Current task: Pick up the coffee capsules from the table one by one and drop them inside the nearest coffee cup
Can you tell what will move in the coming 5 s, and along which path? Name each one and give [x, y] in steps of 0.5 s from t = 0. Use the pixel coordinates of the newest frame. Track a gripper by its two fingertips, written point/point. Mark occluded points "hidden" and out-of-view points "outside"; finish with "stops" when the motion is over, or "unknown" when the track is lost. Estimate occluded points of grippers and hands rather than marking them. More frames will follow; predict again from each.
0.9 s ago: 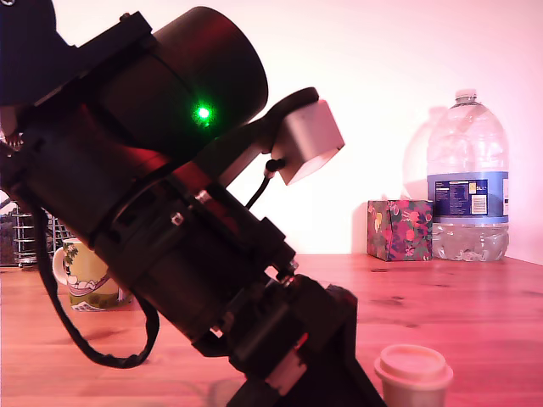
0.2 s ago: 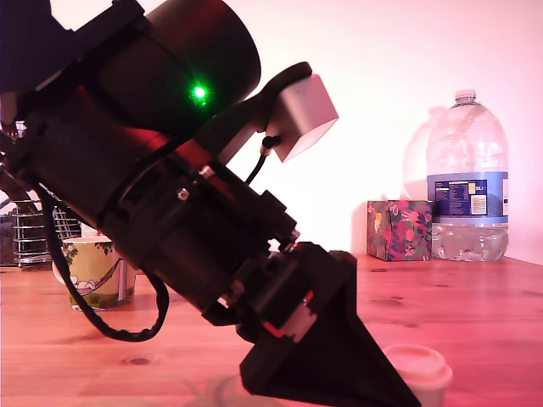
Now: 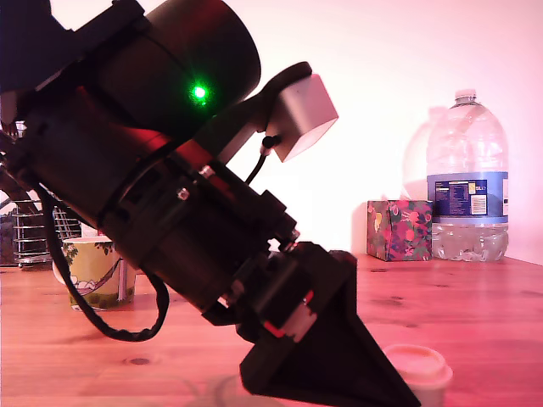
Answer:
pink coffee capsule: [414, 385] [414, 385] [414, 385] [414, 385] [414, 382] [411, 363] [336, 285] [261, 208] [135, 179] [62, 171] [26, 169]
gripper: [380, 378]/outside [378, 375]/outside [401, 388]/outside [410, 402]/outside outside [430, 405]/outside [399, 295]/[419, 299] [277, 225]/[292, 225] [144, 199]/[159, 197] [43, 182]/[61, 180] [27, 182]/[46, 181]

